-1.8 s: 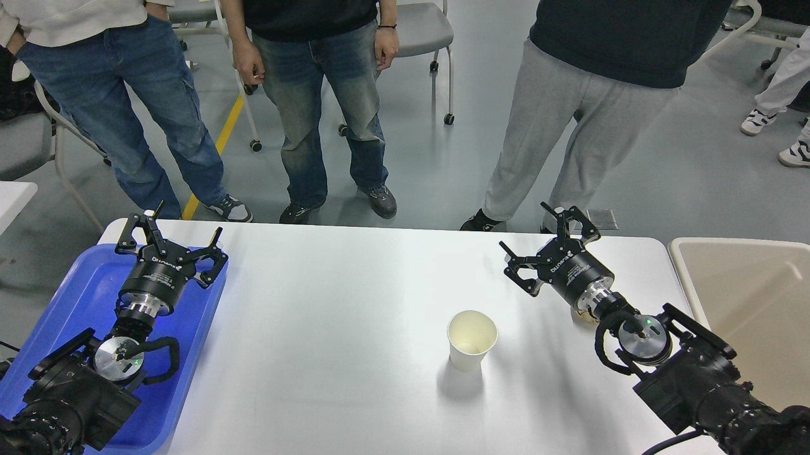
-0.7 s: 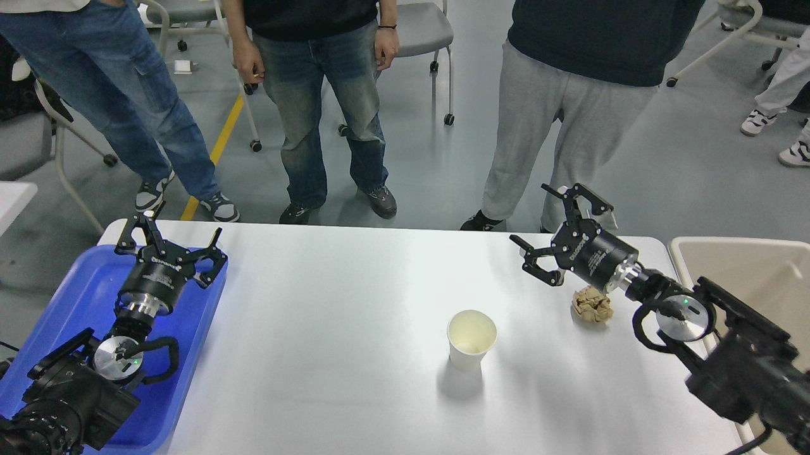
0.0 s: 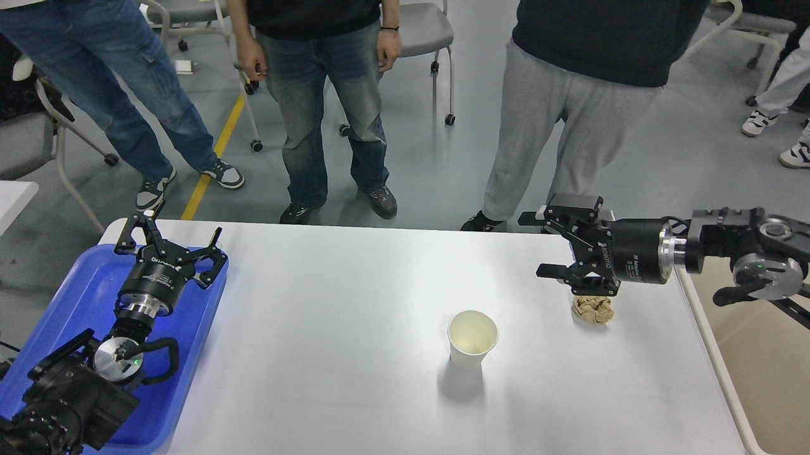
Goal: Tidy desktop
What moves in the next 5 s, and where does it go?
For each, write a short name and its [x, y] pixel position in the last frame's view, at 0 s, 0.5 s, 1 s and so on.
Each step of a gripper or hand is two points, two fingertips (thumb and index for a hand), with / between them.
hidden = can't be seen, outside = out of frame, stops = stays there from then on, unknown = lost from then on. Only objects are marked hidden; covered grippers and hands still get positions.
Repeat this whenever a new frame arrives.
white paper cup: [471, 340] [471, 340] [471, 340] [471, 340] [471, 340] [471, 340] [472, 341] [478, 336] [497, 307] [534, 250] [594, 190]
hand on the left: [266, 70]/[257, 81] [272, 66]/[264, 77] [279, 63]/[272, 74] [281, 55]/[275, 67] [283, 31]/[284, 41] [287, 9]/[296, 19] outside outside outside outside outside
hand on the right: [378, 59]/[382, 68] [386, 59]/[390, 68] [394, 59]/[398, 68] [396, 62]/[400, 71] [394, 66]/[397, 75] outside outside outside outside outside outside
robot's right gripper: [520, 209]/[534, 257] [498, 264]/[536, 293] [480, 274]/[525, 294] [480, 313]/[529, 328] [467, 330]/[515, 344] [461, 328]/[508, 342] [481, 336]/[481, 336] [487, 331]/[487, 331] [499, 313]/[499, 313] [541, 251]/[541, 251] [589, 191]/[589, 191]

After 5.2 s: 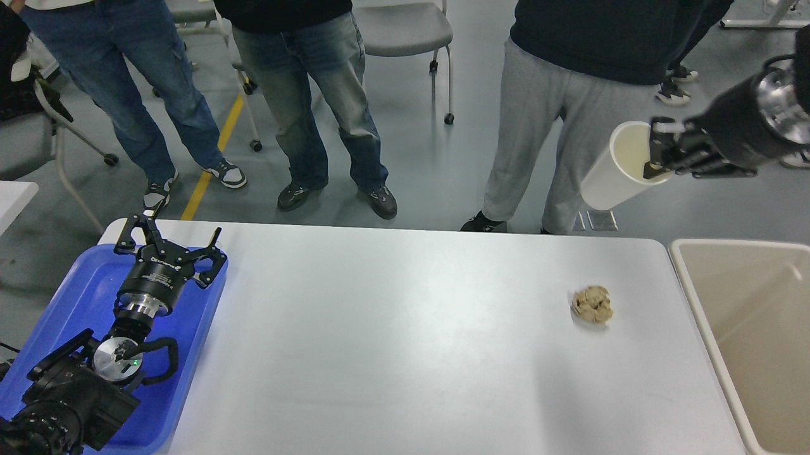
white paper cup: [623, 166] [756, 107] hidden hidden hidden [802, 340] hidden hidden hidden hidden hidden
robot's right gripper: [625, 167]/[625, 167] [779, 109]/[779, 109] outside outside outside outside outside [796, 239]/[760, 281] [692, 99]/[642, 145] [558, 109]/[509, 148] [522, 173]/[476, 205]

